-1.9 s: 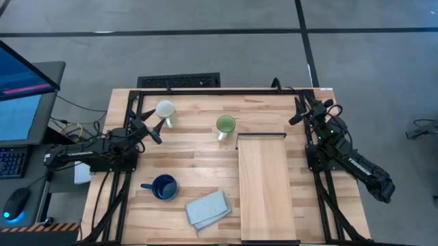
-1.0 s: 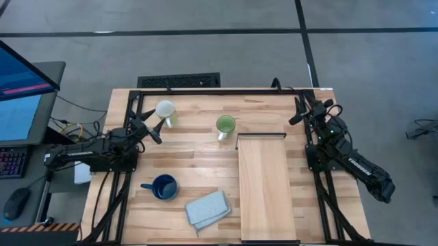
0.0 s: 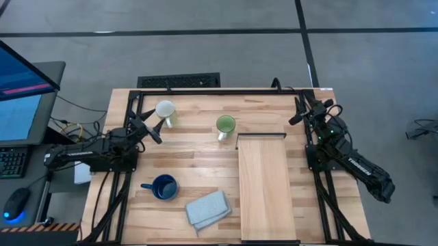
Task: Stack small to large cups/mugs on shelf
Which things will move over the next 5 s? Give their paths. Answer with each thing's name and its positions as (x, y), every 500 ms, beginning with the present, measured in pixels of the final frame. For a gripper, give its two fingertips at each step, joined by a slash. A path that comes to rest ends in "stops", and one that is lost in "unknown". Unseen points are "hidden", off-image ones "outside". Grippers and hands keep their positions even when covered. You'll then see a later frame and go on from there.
robot's left gripper: (156, 110)/(165, 119) (156, 111)/(165, 118) (159, 113)/(166, 120) (157, 110)/(167, 116) (158, 114)/(169, 120) (168, 137)/(175, 148) (158, 164)/(160, 178) (147, 183)/(146, 198) (149, 182)/(147, 197) (152, 183)/(150, 198) (153, 185)/(151, 199)

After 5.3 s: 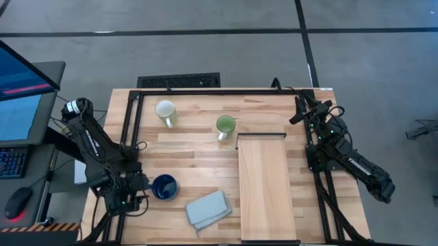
dark blue mug: (164, 187) (164, 187) (164, 187) (164, 187) (164, 187) (164, 187) (167, 185) (171, 182) (174, 181) (179, 174) (192, 159)
robot's left gripper: (149, 182)/(149, 196) (147, 177)/(148, 190) (147, 178)/(149, 191) (148, 177)/(150, 190) (149, 178)/(150, 191) (148, 180)/(150, 192) (150, 179)/(151, 187) (153, 181)/(153, 183) (161, 183)/(161, 185) (165, 174)/(165, 176) (179, 160)/(179, 162)

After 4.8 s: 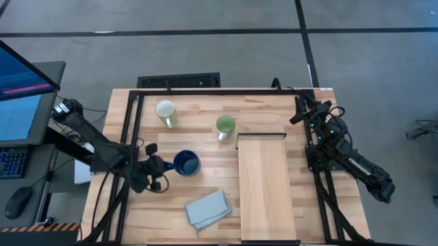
dark blue mug: (185, 163) (202, 153) (223, 147) (239, 150) (254, 152) (261, 149) stops
robot's left gripper: (173, 165)/(173, 167) (187, 152)/(187, 155) (209, 145)/(208, 147) (224, 147)/(223, 149) (238, 148)/(237, 150) (245, 145)/(245, 148) (247, 149)/(247, 151) (248, 146)/(248, 153) stops

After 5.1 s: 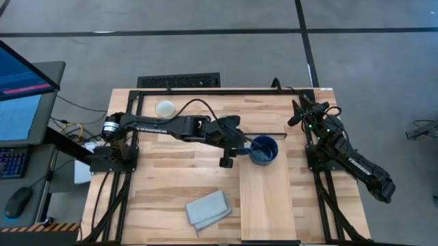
robot's left gripper: (246, 142)/(245, 150) (230, 130)/(229, 138) (212, 104)/(215, 112) (191, 107)/(195, 114) (200, 126)/(204, 132) (210, 131)/(214, 137) (214, 136)/(219, 141) (215, 136)/(219, 141) stops

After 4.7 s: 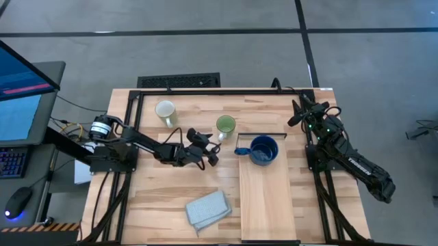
robot's left gripper: (213, 135)/(221, 143) (215, 135)/(222, 144) (216, 135)/(222, 143) (221, 133)/(227, 141) (221, 130)/(228, 137) (218, 128)/(225, 135) (221, 130)/(225, 135) (223, 133)/(224, 134) (224, 134)/(225, 136) stops

